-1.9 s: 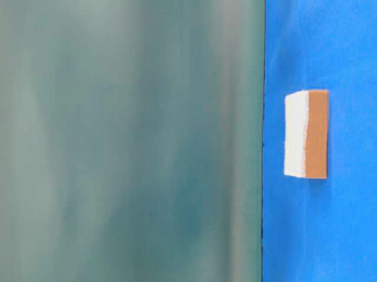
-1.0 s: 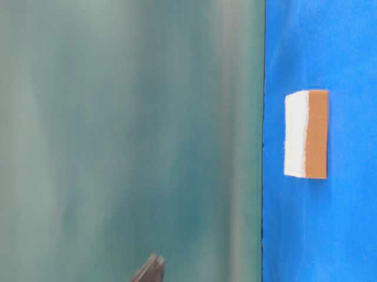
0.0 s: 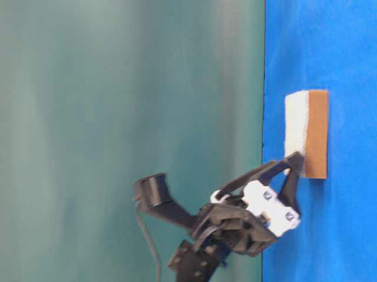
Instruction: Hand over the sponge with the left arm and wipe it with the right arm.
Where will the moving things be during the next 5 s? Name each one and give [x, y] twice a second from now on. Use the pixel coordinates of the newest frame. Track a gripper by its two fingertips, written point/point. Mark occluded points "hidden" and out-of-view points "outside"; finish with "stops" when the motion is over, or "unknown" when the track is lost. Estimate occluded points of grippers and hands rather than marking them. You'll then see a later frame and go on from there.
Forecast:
orange and white sponge: [306, 134] [306, 134] [284, 136] [228, 139] [173, 142] [163, 142] [163, 142] [169, 143] [177, 144] [201, 144] [203, 130]
left gripper: [301, 155]/[277, 163] [311, 156]/[295, 161] [295, 161]/[284, 164] [237, 172]/[230, 175] [180, 183]/[176, 185] [170, 183]/[167, 185] [170, 183]/[167, 185] [173, 183]/[169, 185] [176, 183]/[172, 185] [172, 196]/[167, 197] [149, 225]/[142, 223]
right gripper: outside outside outside outside outside outside [108, 73]/[115, 66] [126, 108]/[135, 98] [148, 133]/[157, 120] [199, 131]/[199, 119] [201, 111]/[199, 105]

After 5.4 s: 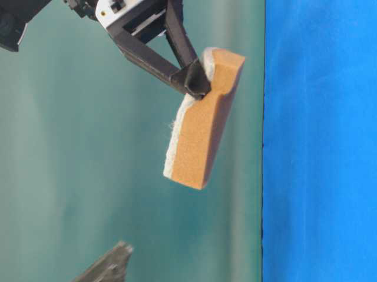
orange and white sponge: [204, 119] [229, 122] [363, 134] [354, 136] [331, 129] [346, 125] [373, 125] [317, 109] [347, 111] [376, 111] [370, 112]
left gripper: [131, 248]/[123, 243] [123, 254]/[114, 248] stops
right gripper: [203, 96]/[199, 94] [229, 100]/[219, 98] [373, 118]/[359, 117] [355, 121]/[343, 119] [331, 116]/[321, 114] [352, 111]/[343, 109] [376, 109]/[374, 108] [318, 96]/[309, 95] [350, 95]/[340, 95] [376, 91]/[374, 92] [371, 94]/[364, 96]

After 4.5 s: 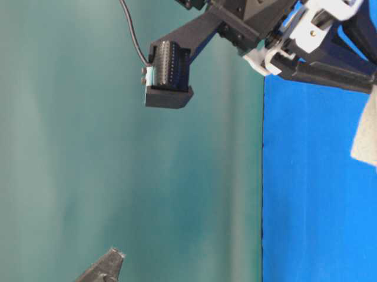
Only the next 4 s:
orange and white sponge: [376, 110] [371, 112] [341, 115] [334, 116] [335, 117] [341, 116] stops
right gripper: [376, 91]/[374, 92] [372, 94]/[365, 96] [343, 100]/[333, 99] [337, 102]/[326, 101] [337, 103]/[326, 102] [324, 100]/[300, 102] [264, 96]/[243, 99] [216, 63]/[201, 69] [168, 28]/[159, 37]

